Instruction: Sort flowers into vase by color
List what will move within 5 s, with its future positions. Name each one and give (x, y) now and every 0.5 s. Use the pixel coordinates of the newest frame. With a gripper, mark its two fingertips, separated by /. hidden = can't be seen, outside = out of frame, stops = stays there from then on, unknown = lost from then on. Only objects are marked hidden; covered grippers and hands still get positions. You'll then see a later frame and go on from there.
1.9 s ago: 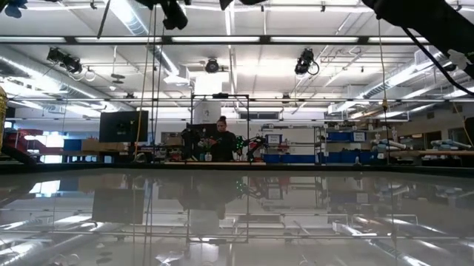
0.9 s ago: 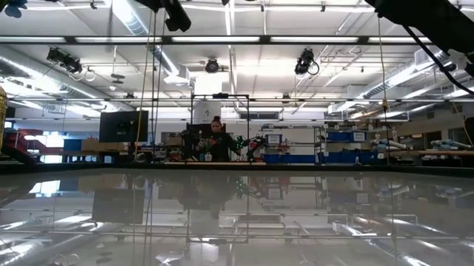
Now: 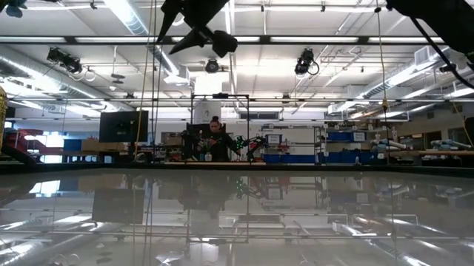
robot's right gripper: (158, 41)/(170, 52) (158, 34)/(171, 45) (156, 32)/(169, 44) (155, 32)/(168, 44) (154, 32)/(168, 44) (154, 33)/(167, 45) (154, 33)/(167, 45) (153, 32)/(166, 44) (151, 33)/(163, 45) stops

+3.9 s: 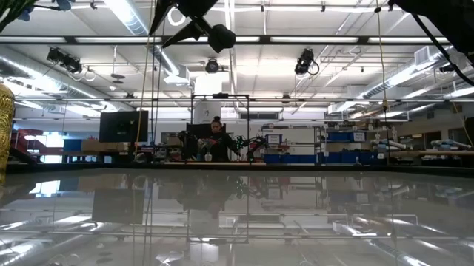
robot's right gripper: (152, 33)/(164, 46) (148, 32)/(161, 45) (148, 32)/(161, 45) (146, 31)/(159, 45) (144, 30)/(158, 43) (138, 24)/(154, 41) outside/(138, 21) outside outside outside outside

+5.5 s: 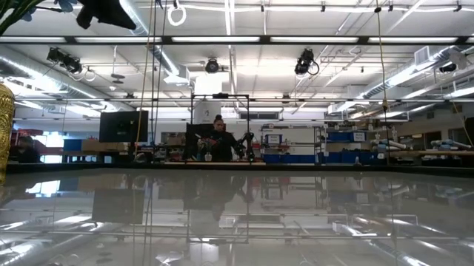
robot's left gripper: (136, 27)/(136, 27) (124, 48)/(124, 48) (129, 75)/(129, 75) (140, 79)/(140, 79) (128, 66)/(128, 66) (122, 63)/(122, 63) (109, 60)/(109, 60) (111, 69)/(111, 69) (119, 67)/(119, 67) stops
robot's right gripper: outside outside outside outside outside (355, 19)/(355, 20) (362, 50)/(362, 50) (367, 43)/(367, 43) (366, 58)/(365, 58) (368, 94)/(367, 95) (368, 102)/(367, 103)

